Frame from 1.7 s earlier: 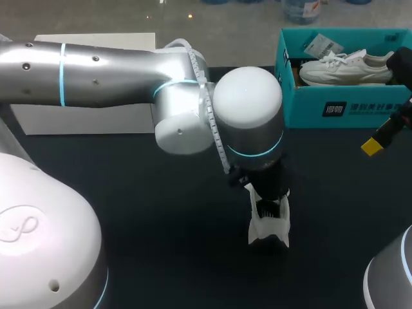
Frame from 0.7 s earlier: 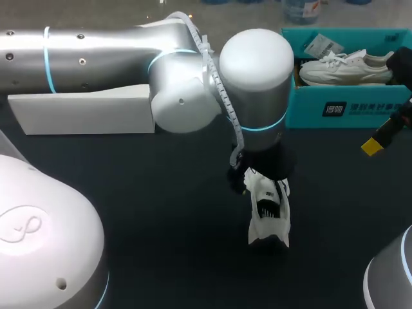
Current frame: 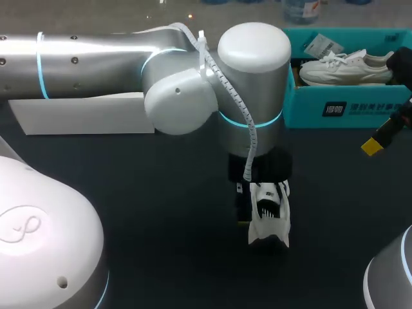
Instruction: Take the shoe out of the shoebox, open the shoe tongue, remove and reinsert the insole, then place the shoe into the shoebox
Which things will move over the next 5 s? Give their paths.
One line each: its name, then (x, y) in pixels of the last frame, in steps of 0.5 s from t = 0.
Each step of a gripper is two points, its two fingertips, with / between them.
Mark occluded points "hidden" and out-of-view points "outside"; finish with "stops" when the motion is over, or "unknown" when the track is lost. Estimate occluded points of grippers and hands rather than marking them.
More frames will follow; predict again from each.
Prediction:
white sneaker with black logo: (267, 197) (267, 197) (267, 197) (267, 197) (255, 195) (258, 171) (256, 155) (253, 148) (224, 122) (175, 83) (136, 64)
robot's left gripper: (242, 188)/(243, 220) (262, 202)/(259, 236) (274, 209)/(272, 241) (270, 218)/(269, 238) (271, 229)/(271, 233) (277, 208)/(277, 212) (271, 185)/(271, 189) (272, 185)/(272, 188) (248, 159)/(248, 163) (195, 101)/(195, 104) (144, 76)/(145, 78)

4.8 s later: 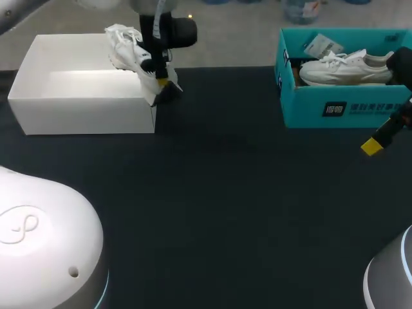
white sneaker with black logo: (144, 64) (125, 63) (107, 61) (102, 59) (101, 54) (99, 63) (102, 56) (105, 58) (104, 61) (78, 67) (82, 59)
robot's left gripper: (163, 82)/(164, 84) (126, 69)/(126, 71) (121, 69)/(122, 71) (121, 69)/(122, 71) (99, 60)/(98, 62) (77, 74)/(74, 76) (61, 62)/(58, 63) (58, 63)/(54, 63) (52, 56)/(49, 55) (25, 47)/(22, 45) (29, 45)/(26, 44)

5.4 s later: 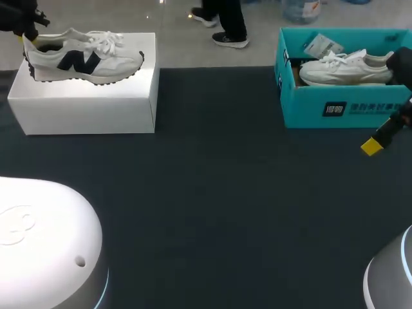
white sneaker with black logo: (83, 58) (85, 60) (88, 74) (91, 83) (92, 95) (92, 101) stops
robot's left gripper: (30, 45)/(27, 44) (33, 47)/(30, 46) (38, 63)/(35, 62) (41, 71)/(39, 70) (47, 86)/(44, 85) (48, 96)/(46, 95) (53, 92)/(41, 87) (54, 75)/(26, 69) (53, 71)/(23, 65) stops
robot's right gripper: (367, 152)/(380, 137) (367, 152)/(380, 137) (367, 152)/(380, 137) (367, 152)/(380, 137) (367, 152)/(380, 137) (367, 152)/(380, 137) (367, 152)/(380, 137) (367, 152)/(380, 137) (367, 152)/(380, 137) (367, 152)/(380, 137) (387, 123)/(406, 110)

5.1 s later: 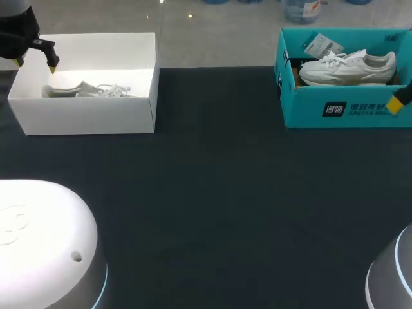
robot's right gripper: (392, 110)/outside (384, 78)/outside (375, 75)/(408, 68) (384, 65)/outside (397, 61)/outside (378, 63)/(411, 61) (378, 61)/(411, 60) (382, 53)/outside (382, 51)/outside (380, 56)/(410, 57) (378, 60)/(407, 61)

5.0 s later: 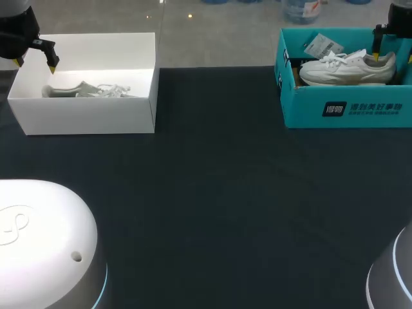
plain white sneaker: (348, 71) (348, 71) (348, 71) (347, 71) (350, 64) (354, 43) (359, 23) (362, 6) (357, 9) (340, 37) (331, 64)
robot's right gripper: (378, 60)/(407, 61) (378, 59)/(407, 60) (378, 61)/(404, 62) (389, 63)/(394, 63) (395, 54)/(398, 54) outside outside outside outside (396, 18)/(399, 18) (388, 49)/(391, 49)

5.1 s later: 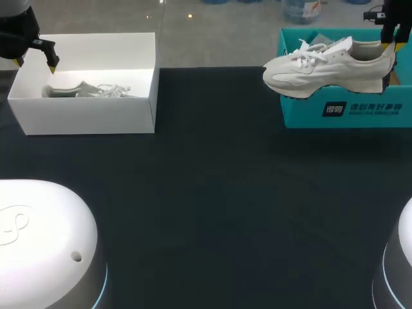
plain white sneaker: (330, 69) (318, 80) (297, 102) (262, 138) (264, 139) (259, 144) (252, 166) (246, 178) (240, 185) stops
robot's right gripper: (388, 50)/(392, 50) (389, 52)/(393, 52) (352, 85)/(356, 85) (325, 121)/(329, 121) (327, 122)/(330, 122) (322, 128)/(325, 129) (310, 155)/(313, 155) (297, 171)/(300, 171) (293, 176)/(296, 176) (274, 172)/(295, 172) (280, 165)/(310, 154)

